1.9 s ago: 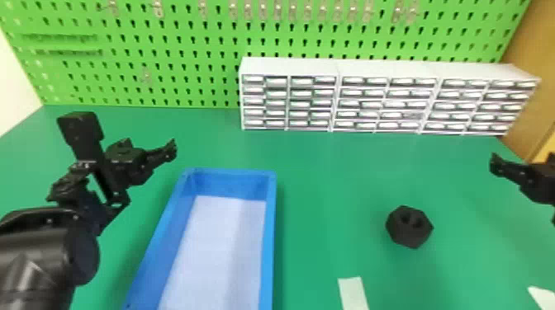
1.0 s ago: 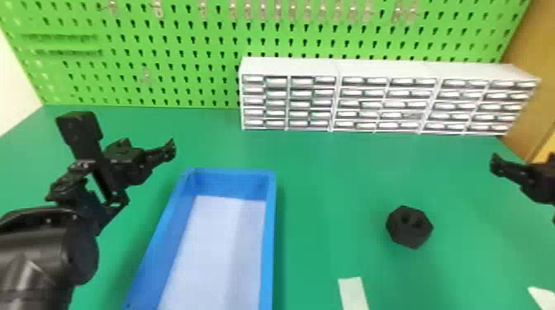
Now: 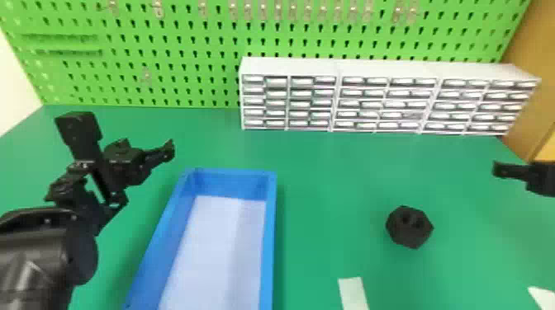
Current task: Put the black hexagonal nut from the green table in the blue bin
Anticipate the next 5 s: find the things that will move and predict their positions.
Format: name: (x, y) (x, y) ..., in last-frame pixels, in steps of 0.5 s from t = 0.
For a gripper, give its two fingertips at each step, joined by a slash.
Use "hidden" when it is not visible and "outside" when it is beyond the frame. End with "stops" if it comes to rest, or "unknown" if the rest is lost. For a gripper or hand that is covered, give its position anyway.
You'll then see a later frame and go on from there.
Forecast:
robot's right gripper: (493, 164)/(542, 166) (482, 169)/(530, 173) (475, 186)/(524, 192) (451, 187)/(496, 192) (431, 187)/(473, 190) (438, 205)/(482, 209) (431, 210)/(473, 215) (421, 211)/(461, 215) (414, 215)/(454, 218) (414, 218)/(454, 222) (414, 220)/(453, 223)

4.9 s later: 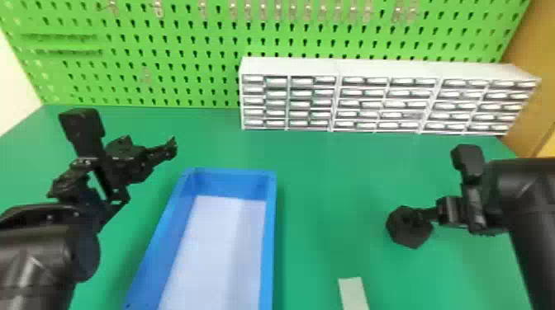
black hexagonal nut: (409, 227) (409, 227) (411, 229) (411, 230) (413, 228) (417, 225) (420, 222) (422, 202) (415, 169) (390, 134) (349, 121)
robot's right gripper: (414, 219)/(453, 223) (414, 223)/(454, 226) (414, 227)/(452, 230) (414, 228)/(453, 231) (419, 228)/(438, 229) (423, 227)/(432, 227) (423, 225)/(432, 226) (434, 200)/(444, 200) (423, 167)/(432, 166) (397, 128)/(406, 127) (348, 112)/(357, 110)

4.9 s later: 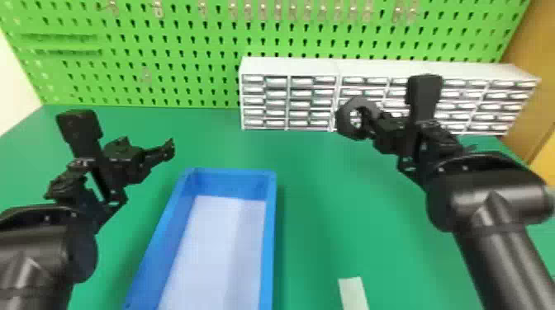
black hexagonal nut: (358, 118) (313, 133) (267, 148) (222, 164) (209, 183) (216, 211) stops
robot's left gripper: (131, 138)/(172, 140) (128, 138)/(169, 139) (127, 137)/(169, 138) (125, 138)/(166, 139) (124, 138)/(166, 139) (124, 138)/(166, 139) (124, 138)/(166, 139) (124, 137)/(166, 138) (121, 141)/(162, 141) (118, 143)/(160, 143) (115, 148)/(157, 148)
robot's right gripper: (361, 113)/(369, 112) (304, 118)/(312, 116) (256, 139)/(264, 135) (226, 156)/(234, 151) (210, 168)/(218, 163) (206, 176)/(229, 160) (206, 180)/(238, 158) (210, 176)/(242, 155) (277, 155)/(310, 142) (351, 152)/(387, 143) (408, 153)/(451, 150)

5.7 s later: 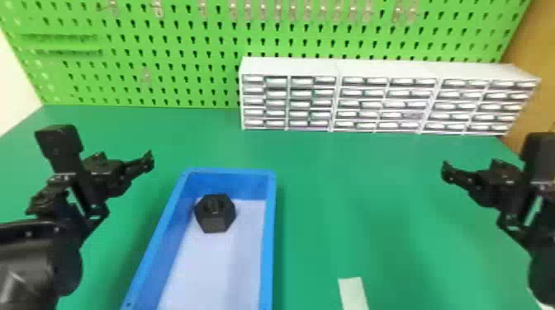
robot's right gripper: (442, 162)/(487, 160) (444, 159)/(486, 160) (441, 160)/(483, 160) (441, 160)/(482, 159) (439, 160)/(481, 159) (438, 160)/(479, 159) (438, 161)/(479, 160) (435, 161)/(476, 160) (435, 160)/(475, 159) (433, 158)/(473, 156) (431, 157)/(471, 155)

